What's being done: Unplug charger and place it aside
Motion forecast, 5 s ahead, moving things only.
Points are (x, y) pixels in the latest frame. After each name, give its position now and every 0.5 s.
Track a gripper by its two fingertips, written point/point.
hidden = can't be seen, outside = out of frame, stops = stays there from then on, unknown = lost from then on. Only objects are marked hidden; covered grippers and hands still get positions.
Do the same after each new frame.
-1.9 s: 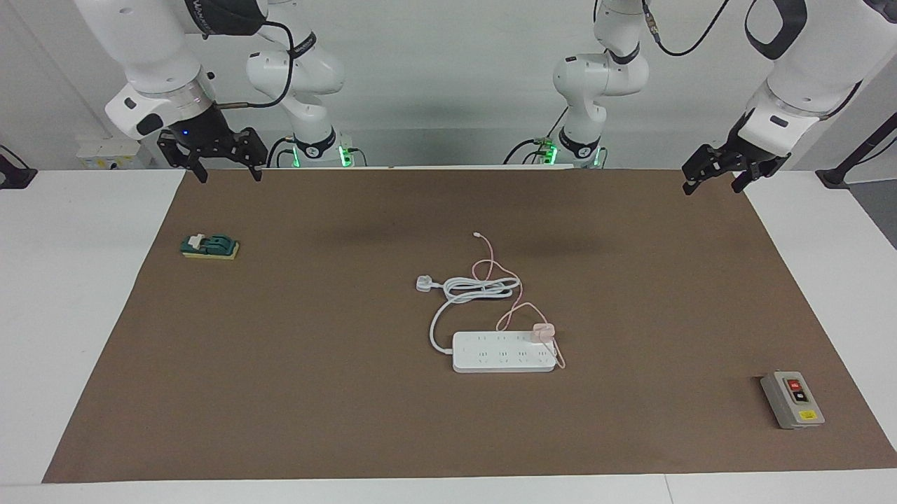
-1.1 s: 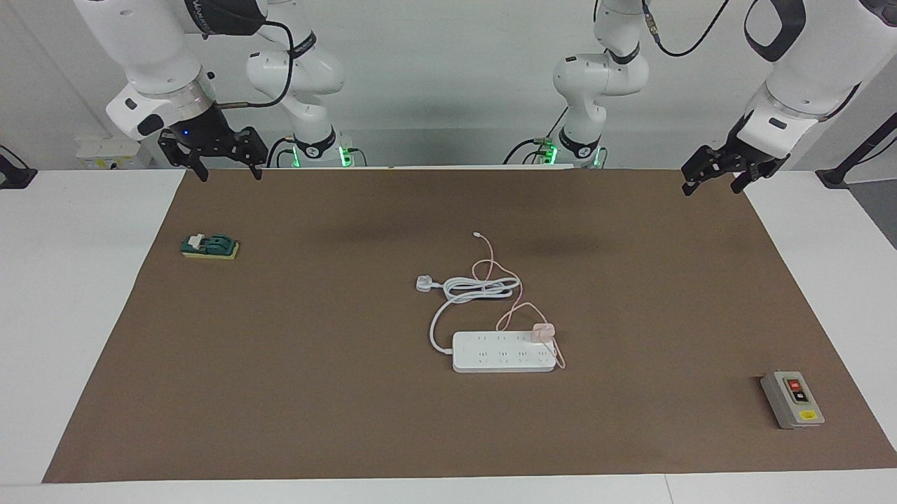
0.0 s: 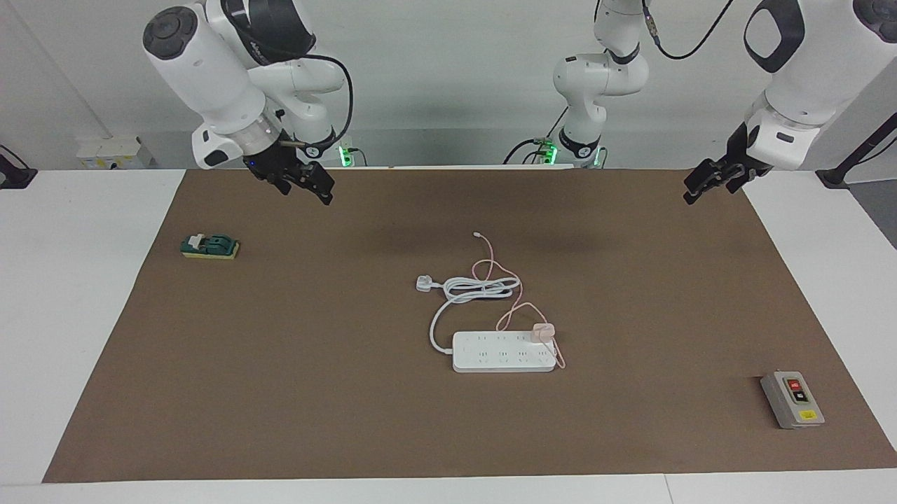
pink charger with cable: (544, 332) (544, 332) (544, 332) (544, 332) (544, 332) (544, 332) (544, 332) (544, 332) (544, 332) (544, 331) (570, 317)
robot's left gripper: (689, 206)/(727, 194) (677, 263)/(704, 240) (662, 312)/(661, 275) (609, 344)/(599, 305) (584, 357)/(577, 320) (556, 354)/(553, 320) (550, 349)/(548, 317) (549, 347)/(547, 320) (547, 346)/(546, 324) (547, 341)/(546, 328) (554, 336)/(553, 323)
robot's right gripper: (305, 201)/(340, 213) (377, 243)/(400, 268) (433, 273)/(448, 304) (456, 298)/(465, 333) (464, 315)/(473, 351) (467, 323)/(476, 359) (465, 330)/(476, 366) stops

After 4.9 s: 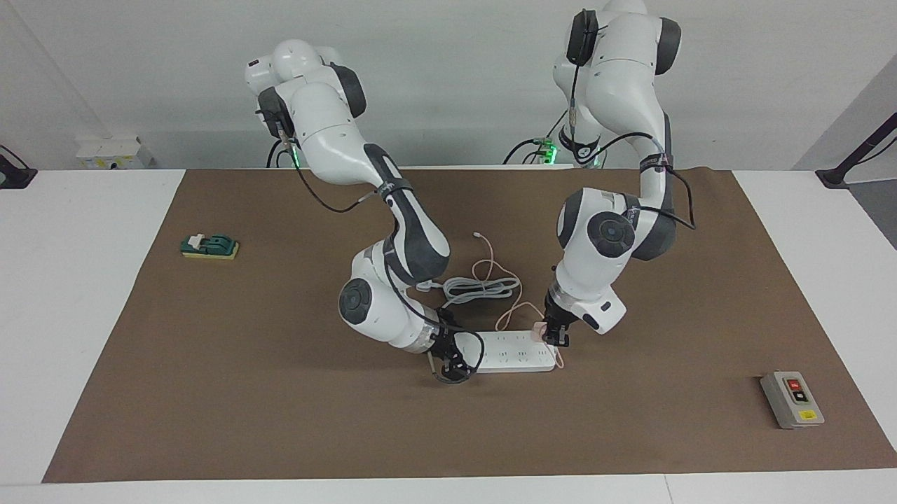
pink charger with cable: (544, 330) (643, 279) (710, 252) (728, 252) (709, 262) (682, 300) stops
robot's left gripper: (548, 340)/(547, 327) (618, 298)/(616, 285) (737, 255)/(737, 242) (738, 258)/(739, 246) (719, 268)/(721, 250) (725, 250)/(738, 223) (710, 215)/(742, 197) (692, 182)/(730, 170) (687, 176)/(729, 169) stops
robot's right gripper: (463, 335)/(473, 370) (463, 335)/(472, 370) (465, 325)/(476, 361) (427, 288)/(444, 325) (359, 249)/(385, 279) (277, 243)/(322, 254) (217, 225)/(273, 219) (205, 189)/(257, 184) (196, 195)/(249, 191) (204, 194)/(255, 189) (208, 193)/(259, 188)

